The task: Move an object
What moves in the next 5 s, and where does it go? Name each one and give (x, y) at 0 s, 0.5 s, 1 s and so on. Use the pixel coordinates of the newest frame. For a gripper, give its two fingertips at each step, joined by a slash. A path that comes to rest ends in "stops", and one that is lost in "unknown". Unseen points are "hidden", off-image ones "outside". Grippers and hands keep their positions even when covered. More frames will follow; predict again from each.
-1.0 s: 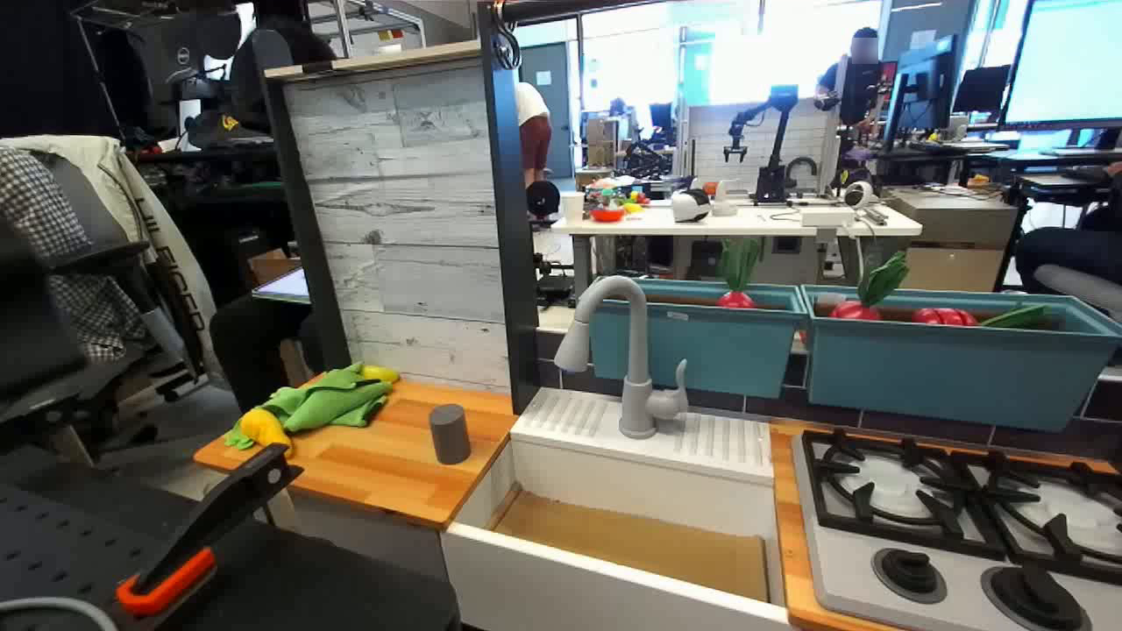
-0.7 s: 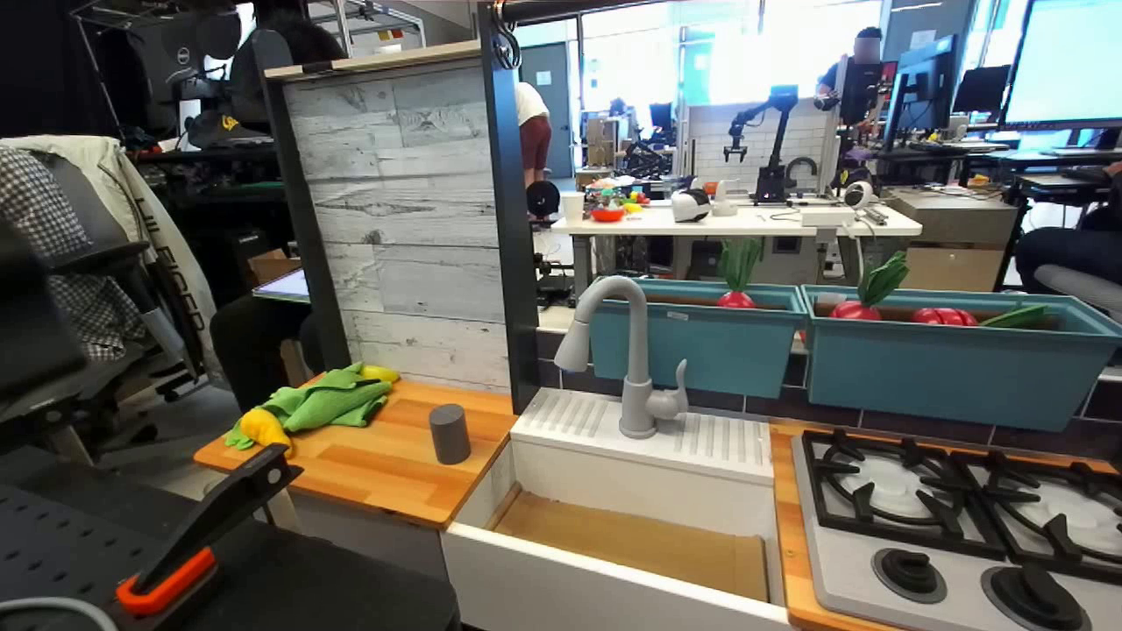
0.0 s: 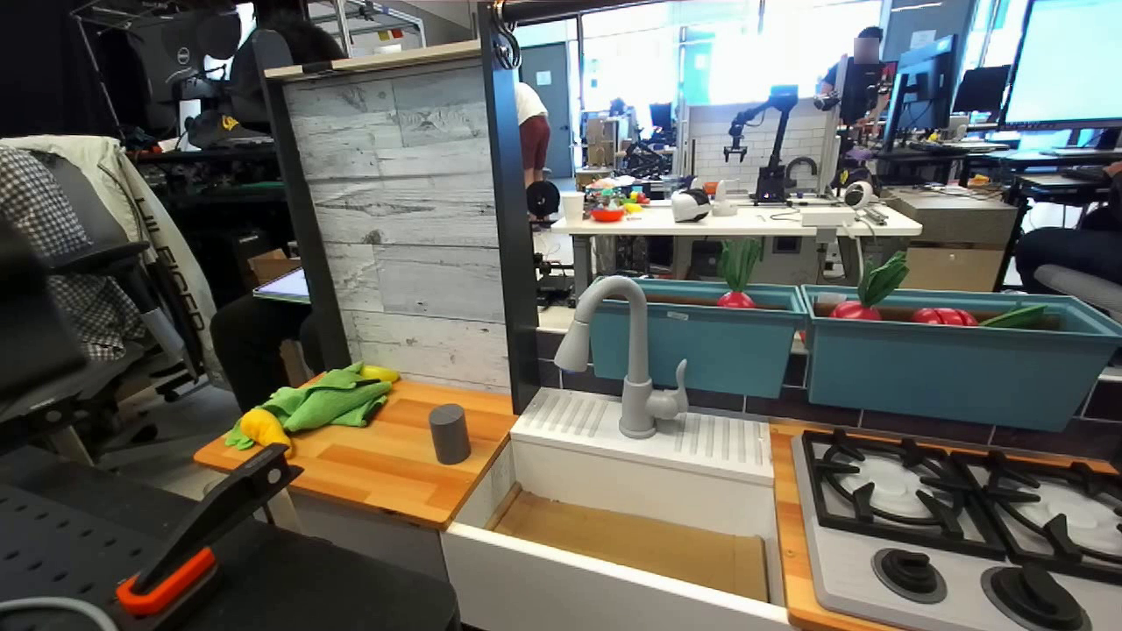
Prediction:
gripper: outside (37, 26)/outside (228, 154)/(169, 165) (414, 220)/(356, 221) (439, 234)/(380, 233) (437, 245)/(382, 243) (463, 269)/(416, 265) (528, 286)/(481, 281) (585, 299)/(537, 291) (604, 311)/(559, 300) (607, 325)/(573, 313)

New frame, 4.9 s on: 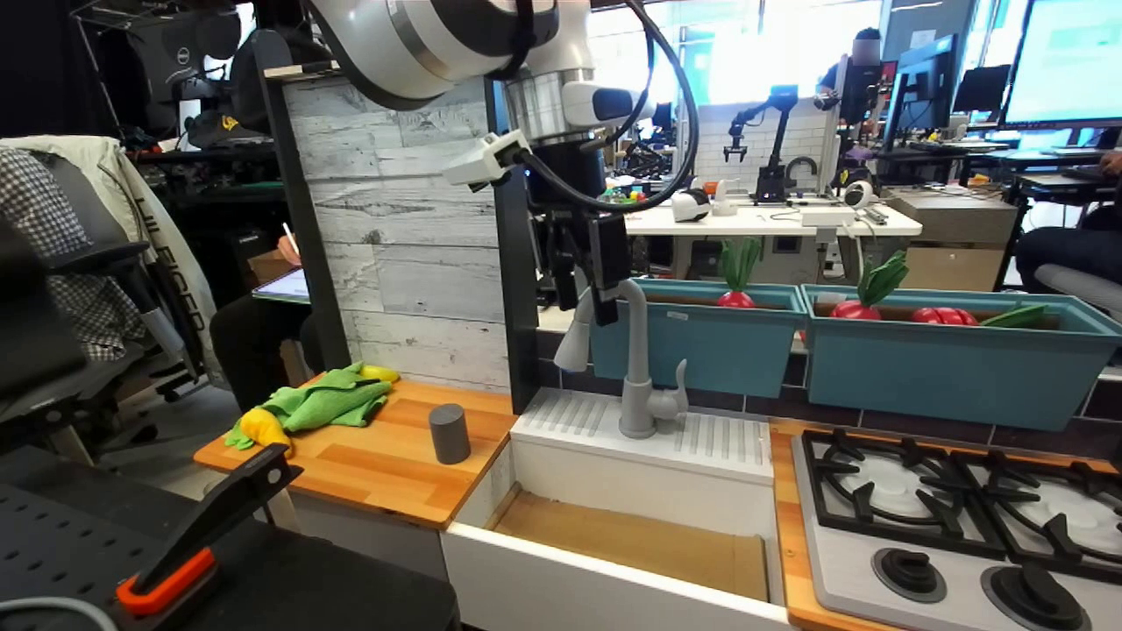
gripper: (608, 323)/(571, 310) (590, 322)/(578, 317) (584, 321)/(575, 315) (578, 317)/(570, 311) (578, 315)/(570, 309) (578, 313)/(570, 307) (578, 313)/(570, 307) (577, 316)/(566, 307) (574, 342)/(547, 316) stops

